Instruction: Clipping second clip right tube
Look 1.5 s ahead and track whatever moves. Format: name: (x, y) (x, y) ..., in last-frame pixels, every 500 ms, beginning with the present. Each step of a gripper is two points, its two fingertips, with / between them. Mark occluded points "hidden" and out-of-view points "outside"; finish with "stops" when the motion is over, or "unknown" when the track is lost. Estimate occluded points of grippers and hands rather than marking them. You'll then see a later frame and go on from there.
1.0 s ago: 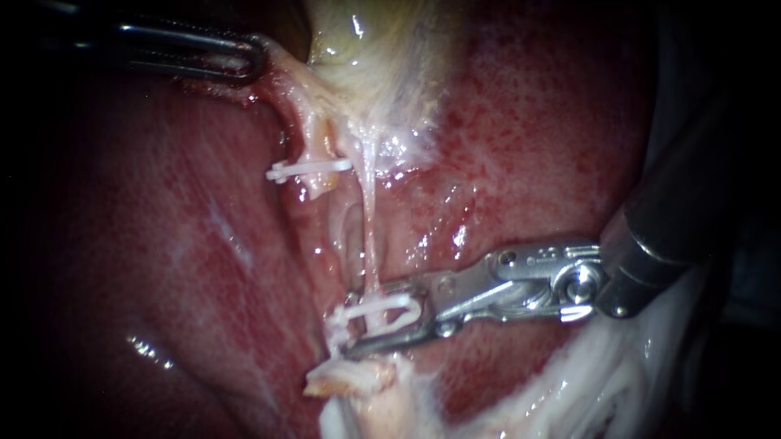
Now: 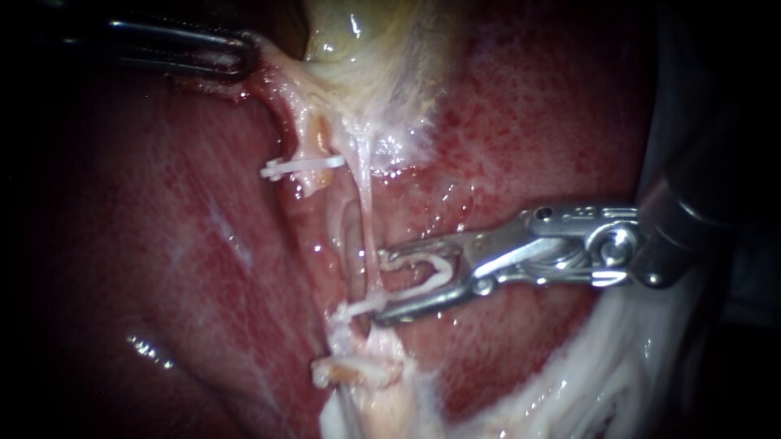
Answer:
white surgical clip: (416, 278) (379, 283) (371, 298) (370, 301)
right gripper: (381, 257)/(375, 318) (344, 263)/(339, 321) (329, 283)/(335, 335) (327, 299)/(331, 329)

